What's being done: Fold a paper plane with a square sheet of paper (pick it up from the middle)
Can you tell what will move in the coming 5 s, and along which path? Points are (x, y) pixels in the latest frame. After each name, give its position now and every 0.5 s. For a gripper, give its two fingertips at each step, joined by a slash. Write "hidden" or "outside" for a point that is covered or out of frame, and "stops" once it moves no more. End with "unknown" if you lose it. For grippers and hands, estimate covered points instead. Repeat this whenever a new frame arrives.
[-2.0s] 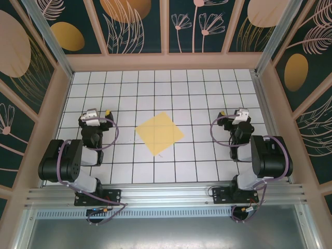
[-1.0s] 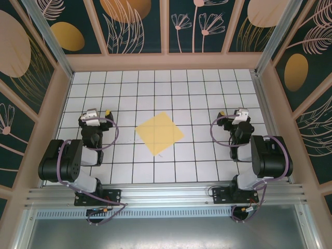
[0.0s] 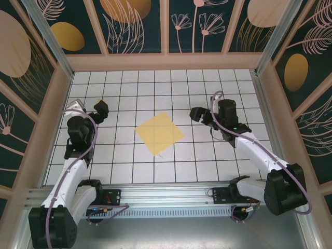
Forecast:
yellow square paper sheet: (159, 133) (159, 133) (163, 135) (167, 137) stops
robot's left gripper: (85, 109)/(100, 101) (105, 124)/(115, 115) (113, 130)/(122, 122) (116, 132)/(124, 124) (119, 137)/(130, 130) (119, 137)/(130, 129) (119, 135)/(130, 128) (119, 134)/(130, 127) (119, 135)/(130, 127) stops
robot's right gripper: (192, 111)/(204, 114) (157, 128)/(168, 128) (157, 123)/(168, 124) (167, 132)/(179, 134) (161, 133)/(176, 133) (158, 134)/(173, 134) (159, 137)/(174, 137) stops

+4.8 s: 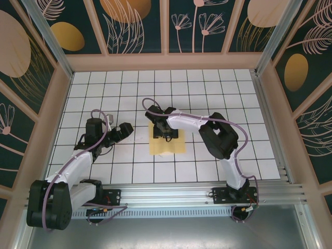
yellow square paper sheet: (167, 137) (165, 136) (166, 136) (168, 136) (172, 137) stops
robot's left gripper: (122, 135)/(133, 128) (122, 135)/(133, 128) (122, 133)/(133, 127) (127, 133)/(136, 128) (138, 131)/(145, 128) (147, 134)/(153, 132) (150, 133)/(156, 131) stops
robot's right gripper: (160, 136)/(173, 136) (161, 135)/(169, 135) (156, 125)/(162, 126) (168, 134)/(177, 137) (174, 133)/(183, 136) (175, 135)/(184, 138) stops

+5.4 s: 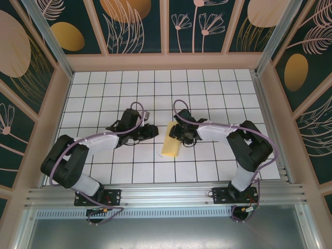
robot's left gripper: (156, 133)/(159, 132) (164, 134)/(166, 133) (166, 136)/(167, 136) stops
robot's right gripper: (173, 135)/(182, 139) (173, 135)/(182, 139) (173, 135)/(182, 139) (173, 135)/(182, 139) (173, 135)/(182, 139) (177, 132)/(179, 133) (178, 139)/(180, 140) (178, 139)/(180, 140) (178, 146)/(180, 147) (175, 145)/(177, 146) (176, 150)/(178, 151)

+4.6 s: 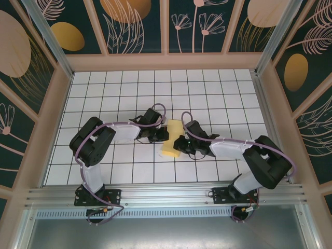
robot's right gripper: (175, 146)/(177, 147) (176, 149)/(178, 150) (175, 153)/(177, 154) (177, 155)/(179, 156) (181, 142)/(182, 143) (180, 142)/(182, 143) (179, 137)/(181, 138) (179, 137)/(181, 138) (181, 130)/(183, 131) (182, 132)/(184, 133) (183, 129)/(184, 130)

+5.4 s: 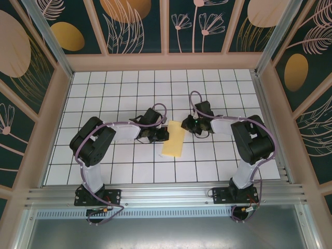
robot's left gripper: (167, 139)/(168, 139) (167, 139)/(167, 139) (167, 139)/(167, 139) (167, 139)/(167, 139) (167, 139)/(167, 139) (167, 138)/(167, 138) (167, 138)/(167, 138) (162, 138)/(168, 137) (158, 137)/(166, 135) stops
robot's right gripper: (182, 126)/(184, 127) (182, 124)/(184, 125) (183, 122)/(185, 123) (183, 123)/(185, 124) (184, 123)/(186, 124) (184, 123)/(186, 124) (185, 123)/(187, 124) (179, 125)/(183, 126) (180, 139)/(185, 141) (178, 135)/(181, 137) (180, 141)/(183, 143)

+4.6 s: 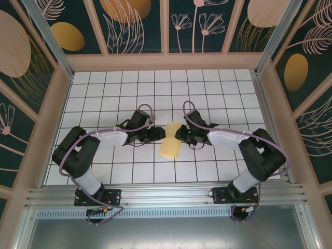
robot's left gripper: (158, 138)/(165, 136) (158, 139)/(165, 137) (158, 139)/(166, 137) (159, 141)/(166, 138) (160, 141)/(167, 138) (161, 141)/(168, 138) (161, 141)/(168, 138) (161, 141)/(168, 138) (165, 140)/(168, 139) (166, 139)/(166, 139) (162, 138)/(162, 138)
robot's right gripper: (177, 136)/(181, 138) (180, 141)/(183, 142) (179, 138)/(182, 140) (179, 141)/(182, 143) (179, 141)/(182, 143) (179, 141)/(182, 143) (178, 139)/(181, 141) (178, 141)/(182, 143) (178, 141)/(182, 143) (179, 139)/(184, 142) (166, 141)/(175, 138)

